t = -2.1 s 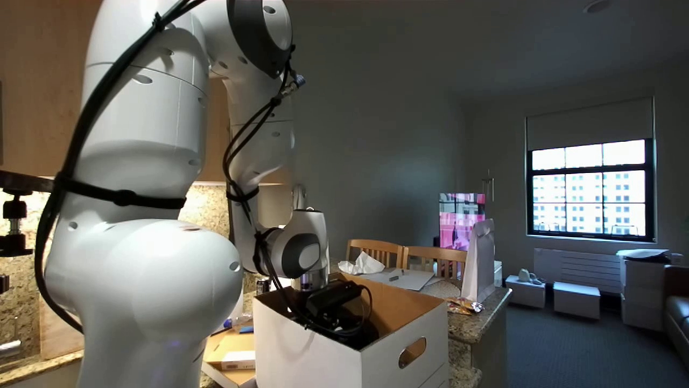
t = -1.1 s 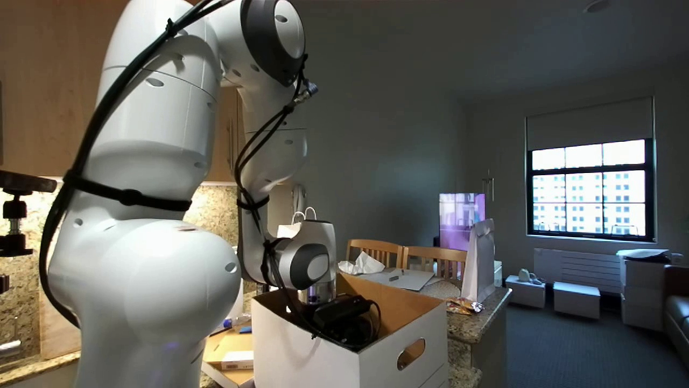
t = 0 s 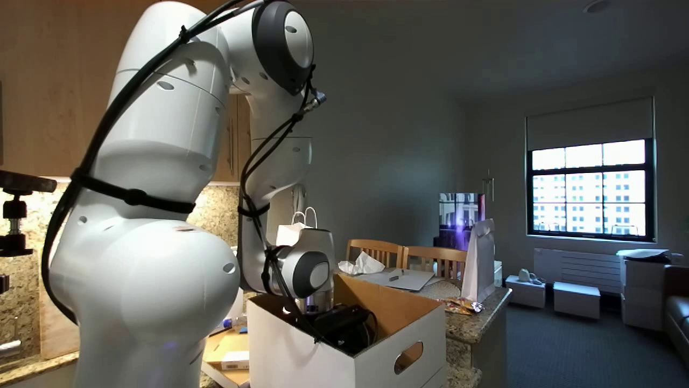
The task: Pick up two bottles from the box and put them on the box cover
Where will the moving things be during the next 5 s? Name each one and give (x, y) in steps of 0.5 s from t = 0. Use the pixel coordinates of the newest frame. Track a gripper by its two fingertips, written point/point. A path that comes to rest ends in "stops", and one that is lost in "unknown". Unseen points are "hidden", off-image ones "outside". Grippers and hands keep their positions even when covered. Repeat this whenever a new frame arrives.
clear plastic bottle: hidden hidden hidden (333, 321) (341, 301) (346, 273) (343, 250) (337, 231) (328, 221) (290, 232) (267, 238)
black garment with white stripes: (334, 344) (334, 344) (334, 342) (335, 339) (336, 332) (338, 324) stops
gripper: (321, 379)/outside (321, 379)/outside (324, 367)/(305, 376) (340, 337)/(322, 345) (351, 309)/(334, 316) (361, 278)/(346, 283) (347, 264)/(331, 270) (344, 245)/(329, 251) (341, 226)/(326, 233) (299, 241)/(284, 246) (262, 253)/(247, 257)

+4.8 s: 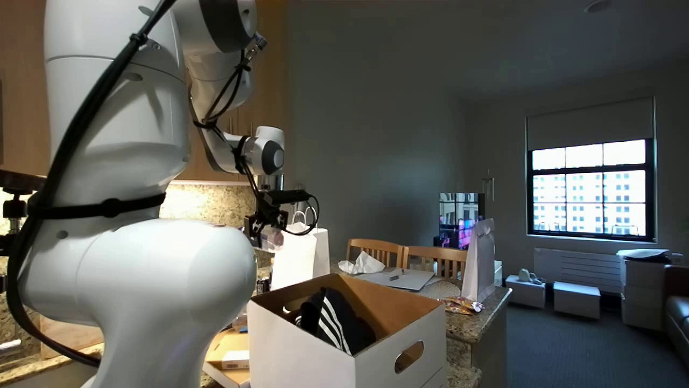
clear plastic bottle: (267, 238) hidden hidden hidden (224, 330) (222, 332) stops
gripper: (273, 245)/(258, 249) (249, 274)/(234, 279) (222, 324)/(206, 329) (218, 338)/(205, 346) (221, 333)/(208, 345) (231, 314)/(213, 332) (238, 307)/(221, 324) (284, 267)/(269, 282) (321, 241)/(304, 252) (351, 225)/(329, 236) (377, 231)/(348, 242)

